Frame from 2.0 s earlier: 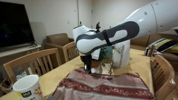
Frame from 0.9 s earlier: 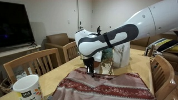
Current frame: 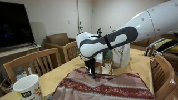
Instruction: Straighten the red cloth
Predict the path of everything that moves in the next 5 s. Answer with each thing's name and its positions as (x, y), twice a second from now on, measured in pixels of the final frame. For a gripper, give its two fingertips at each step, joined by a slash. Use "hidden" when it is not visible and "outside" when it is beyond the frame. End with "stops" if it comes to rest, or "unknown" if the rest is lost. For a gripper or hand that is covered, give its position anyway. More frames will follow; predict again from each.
gripper: (95, 78)/(95, 78) (95, 79)/(95, 79) (97, 76)/(97, 76) (98, 75)/(98, 75) (97, 74)/(97, 74) (92, 72)/(92, 72) (88, 75)/(88, 76) (93, 79)/(93, 79) (93, 79)/(93, 79) (95, 81)/(95, 82) (97, 83)/(97, 83)

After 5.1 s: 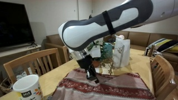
gripper: (97, 83)/(97, 83) (108, 81)/(108, 81) (116, 86)/(116, 86) (111, 89)/(111, 89) (118, 98)/(118, 98) outside outside outside outside outside outside

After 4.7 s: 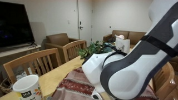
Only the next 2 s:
gripper: outside outside outside (116, 94)/(116, 94) (108, 83)/(109, 86)

